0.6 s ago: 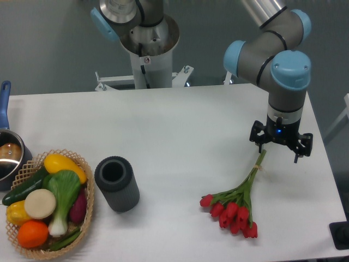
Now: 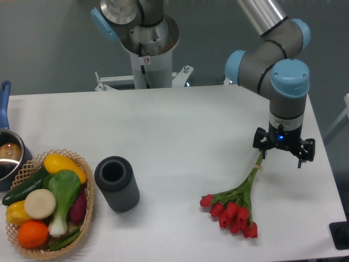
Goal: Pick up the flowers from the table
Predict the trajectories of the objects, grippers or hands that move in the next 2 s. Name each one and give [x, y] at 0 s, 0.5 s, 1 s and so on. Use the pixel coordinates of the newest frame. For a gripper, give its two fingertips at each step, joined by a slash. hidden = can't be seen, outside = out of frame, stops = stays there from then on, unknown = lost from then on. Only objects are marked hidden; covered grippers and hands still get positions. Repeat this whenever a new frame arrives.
bunch of red tulips: [238, 200] [238, 200] [238, 200] [248, 194] [260, 188]
gripper: [300, 164]/[267, 156] [291, 173]/[259, 165] [264, 196]/[236, 185] [253, 205]/[235, 198] [258, 192]/[258, 192]

